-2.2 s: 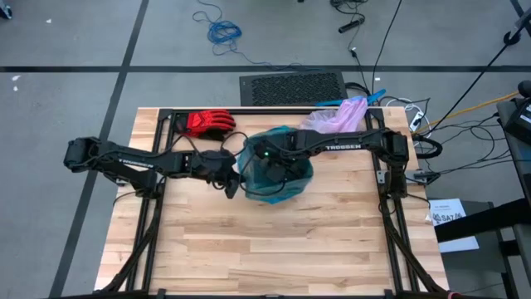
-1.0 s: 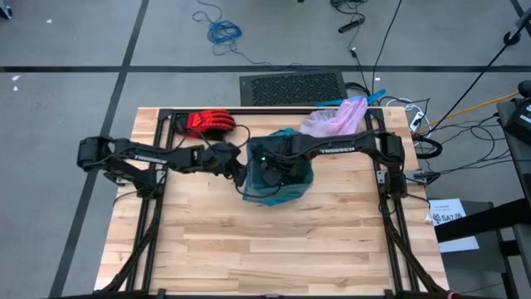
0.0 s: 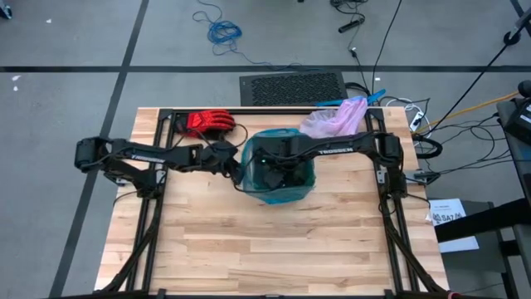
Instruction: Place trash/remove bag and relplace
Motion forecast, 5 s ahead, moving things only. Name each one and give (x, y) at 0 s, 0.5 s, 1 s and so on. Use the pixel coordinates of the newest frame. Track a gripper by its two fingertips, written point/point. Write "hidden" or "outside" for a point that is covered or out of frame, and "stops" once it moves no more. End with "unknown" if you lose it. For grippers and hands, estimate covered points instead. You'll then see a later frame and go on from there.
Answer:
robot's left gripper: (247, 168)/(247, 168) (237, 151)/(237, 151) (244, 147)/(246, 148) (250, 144)/(251, 145) (252, 147)/(253, 147) (253, 145)/(253, 145) (251, 148)/(251, 148) (251, 146)/(251, 146) (246, 145)/(247, 145) (243, 151)/(242, 151) (250, 156)/(250, 156)

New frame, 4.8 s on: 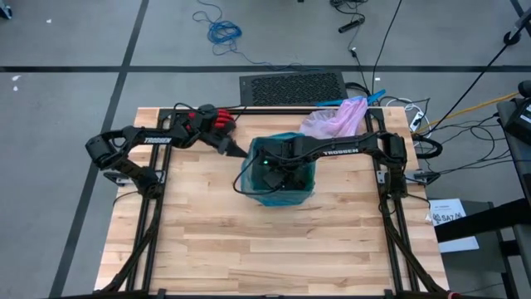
robot's right gripper: (276, 181)/(276, 181) (276, 181)/(276, 181) (276, 181)/(276, 181) (277, 179)/(277, 178) (272, 173)/(272, 173) (266, 164)/(266, 164) (270, 165)/(270, 165) (273, 168)/(273, 168) (280, 174)/(280, 174) stops

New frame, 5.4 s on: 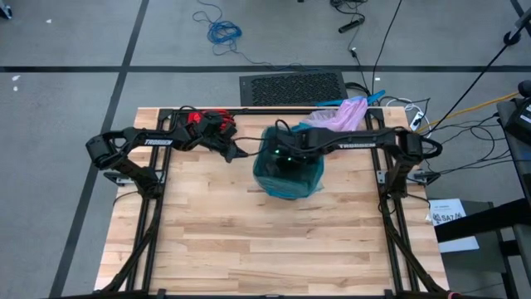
robot's left gripper: (248, 156)/(248, 156) (248, 156)/(248, 156) (248, 156)/(248, 156) (248, 156)/(248, 156) (248, 156)/(248, 156) (250, 148)/(250, 148) (247, 124)/(247, 124) (264, 145)/(264, 145) (267, 153)/(267, 153) stops
robot's right gripper: (280, 170)/(280, 170) (276, 171)/(276, 171) (272, 167)/(272, 167) (264, 163)/(264, 163) (275, 132)/(277, 129) (299, 138)/(308, 130) (312, 145)/(320, 137) (319, 136)/(323, 133) (327, 138)/(327, 138) (324, 143)/(324, 143) (323, 155)/(323, 155)

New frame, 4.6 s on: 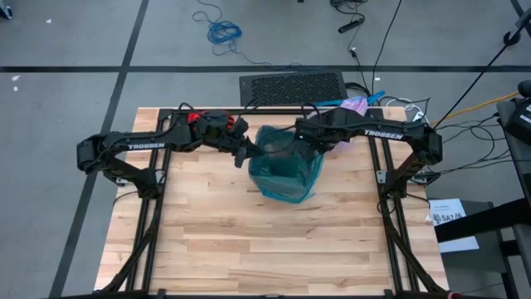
robot's left gripper: (266, 153)/(266, 153) (265, 154)/(265, 154) (265, 154)/(265, 154) (265, 151)/(265, 151) (265, 150)/(265, 150) (264, 145)/(264, 145) (263, 142)/(263, 142) (231, 143)/(231, 143) (240, 163)/(240, 163) (249, 171)/(249, 171) (251, 177)/(251, 177)
robot's right gripper: (321, 145)/(321, 145) (324, 155)/(324, 154) (328, 151)/(337, 147) (315, 179)/(315, 179) (301, 181)/(301, 181) (297, 186)/(297, 186) (305, 183)/(305, 183) (302, 186)/(302, 186) (300, 185)/(300, 185) (302, 177)/(302, 177) (301, 182)/(301, 182)

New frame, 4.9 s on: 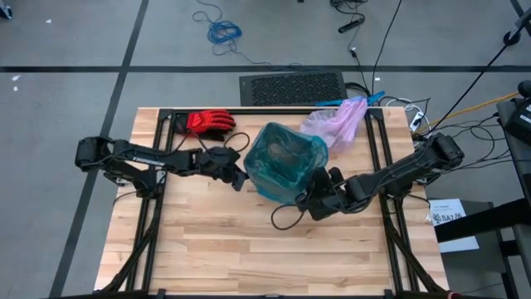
robot's left gripper: (251, 177)/(251, 177) (251, 176)/(251, 176) (251, 175)/(251, 175) (253, 178)/(253, 178) (253, 173)/(253, 173) (250, 174)/(250, 174) (234, 165)/(234, 165) (229, 150)/(229, 150) stops
robot's right gripper: (302, 182)/(303, 182) (320, 176)/(320, 176) (305, 190)/(305, 190) (305, 182)/(305, 182) (303, 193)/(303, 193) (299, 191)/(299, 191) (298, 198)/(298, 198) (304, 186)/(304, 186) (282, 142)/(282, 142) (278, 155)/(278, 155) (281, 162)/(281, 162)

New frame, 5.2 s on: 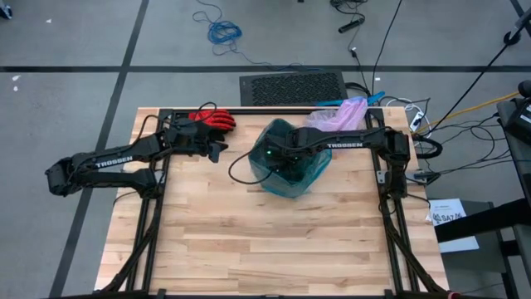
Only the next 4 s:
teal trash bag: (289, 159) (290, 160) (290, 160) (294, 162) (296, 163) (295, 163) (285, 159) (273, 155) (270, 156)
small trash bin: (289, 159) (290, 161) (290, 161) (294, 163) (296, 164) (295, 164) (285, 160) (273, 156) (270, 157)
robot's right gripper: (281, 163)/(281, 163) (279, 163)/(279, 163) (283, 159)/(283, 159) (301, 174)/(301, 174) (295, 164)/(295, 164) (335, 156)/(335, 156) (320, 161)/(320, 161) (314, 137)/(314, 137) (291, 123)/(291, 123)

